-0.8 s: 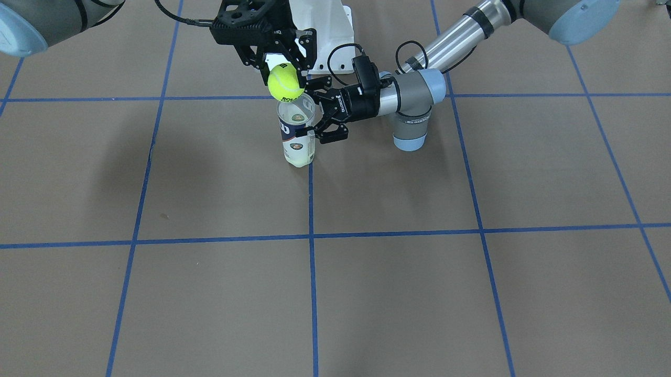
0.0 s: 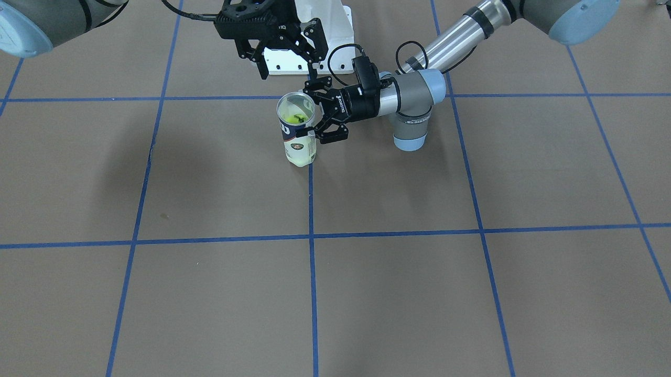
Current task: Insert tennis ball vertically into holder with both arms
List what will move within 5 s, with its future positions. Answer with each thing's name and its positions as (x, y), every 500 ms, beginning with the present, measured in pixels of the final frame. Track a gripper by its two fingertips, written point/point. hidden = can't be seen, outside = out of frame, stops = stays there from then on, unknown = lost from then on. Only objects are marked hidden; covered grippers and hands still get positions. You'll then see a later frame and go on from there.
yellow tennis ball: (298, 127) (298, 128) (299, 136) (300, 148) stops
robot's left gripper: (294, 133)/(286, 104) (295, 133)/(286, 103) (297, 133)/(287, 99) (292, 123)/(283, 88) (287, 109)/(278, 71) (300, 119)/(288, 79) (346, 154)/(325, 112) (484, 210)/(444, 169) (627, 231)/(579, 202) outside/(647, 244) outside
robot's right gripper: (315, 79)/(270, 78) (315, 77)/(270, 76) (298, 89)/(251, 88) (291, 94)/(244, 93) (265, 105)/(216, 105) (154, 143)/(96, 146) outside outside outside stops

